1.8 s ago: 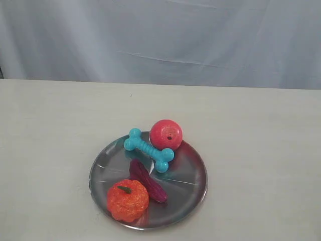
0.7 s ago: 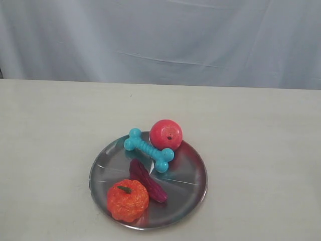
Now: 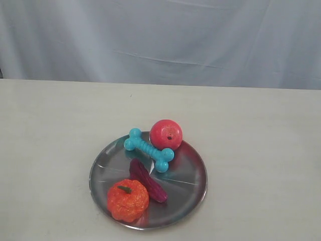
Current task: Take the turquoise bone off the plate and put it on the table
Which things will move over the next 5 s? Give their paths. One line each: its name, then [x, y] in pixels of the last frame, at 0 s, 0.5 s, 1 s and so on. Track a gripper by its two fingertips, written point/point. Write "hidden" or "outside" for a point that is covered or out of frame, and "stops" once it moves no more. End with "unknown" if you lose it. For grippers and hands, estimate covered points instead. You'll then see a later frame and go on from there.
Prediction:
turquoise toy bone: [149, 150] [149, 150] [149, 150] [149, 150] [149, 150] [148, 151] [146, 126] [148, 83] [252, 62] [251, 141] [242, 165]
round metal plate: [148, 180] [148, 180] [148, 180] [148, 180] [148, 180] [150, 180] [151, 177] [152, 175] stops
red apple: [166, 135] [166, 135] [166, 135] [166, 135] [168, 135] [165, 134] [159, 132] [154, 131] stops
purple sweet potato: [147, 181] [147, 181] [147, 181] [147, 181] [148, 181] [151, 181] [153, 178] [155, 175] stops
orange pumpkin: [127, 200] [127, 200] [127, 200] [127, 200] [127, 200] [134, 202] [141, 200] [147, 197] stops
black robot gripper: outside [176, 51]/[169, 35] [151, 98]/[153, 87] [131, 140]/[140, 132] [128, 152]/[140, 142] [125, 153]/[136, 142] [118, 127]/[131, 117] [113, 78]/[130, 70] [239, 52]/[248, 46] [240, 131]/[248, 126] [231, 156]/[240, 152]

